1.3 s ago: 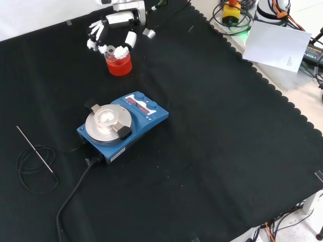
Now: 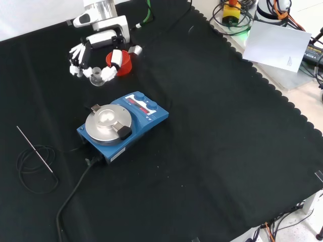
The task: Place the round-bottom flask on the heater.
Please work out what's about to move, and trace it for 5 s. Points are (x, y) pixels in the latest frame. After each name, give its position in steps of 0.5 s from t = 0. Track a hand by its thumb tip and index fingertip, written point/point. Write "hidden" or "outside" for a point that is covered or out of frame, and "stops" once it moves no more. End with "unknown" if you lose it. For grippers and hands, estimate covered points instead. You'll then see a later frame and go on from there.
clear glass round-bottom flask: (97, 78) (100, 87) (103, 97) (104, 105) (102, 113) (103, 113) (103, 111) (103, 109) (103, 110) stops
white five-fingered robot hand: (104, 76)/(90, 74) (108, 85)/(93, 84) (111, 94)/(96, 94) (111, 102)/(95, 102) (110, 108)/(94, 109) (109, 109)/(93, 110) (109, 106)/(94, 107) (109, 103)/(94, 104) (110, 104)/(95, 105) (112, 104)/(94, 105) (113, 102)/(90, 103)

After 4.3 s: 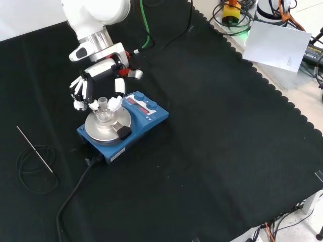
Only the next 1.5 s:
white five-fingered robot hand: (111, 105)/(96, 106) (112, 103)/(91, 104) (113, 100)/(87, 102) (115, 97)/(82, 99)

